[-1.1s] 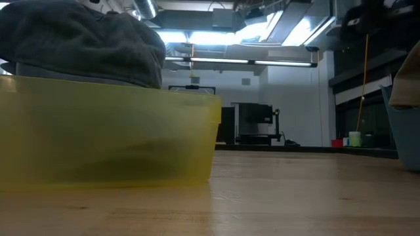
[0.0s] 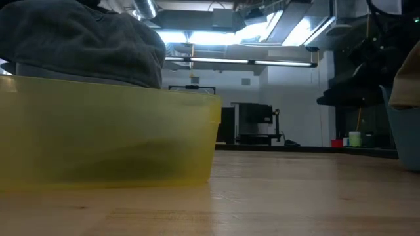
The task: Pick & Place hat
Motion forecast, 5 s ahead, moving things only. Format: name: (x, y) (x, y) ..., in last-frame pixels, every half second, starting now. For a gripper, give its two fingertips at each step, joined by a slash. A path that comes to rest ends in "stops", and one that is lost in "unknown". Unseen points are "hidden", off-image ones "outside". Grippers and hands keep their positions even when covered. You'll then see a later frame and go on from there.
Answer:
robot's left gripper: (110, 20)/(101, 10) (75, 10)/outside (87, 21)/(76, 14) (103, 41)/(95, 36) (113, 67)/(109, 66) stops

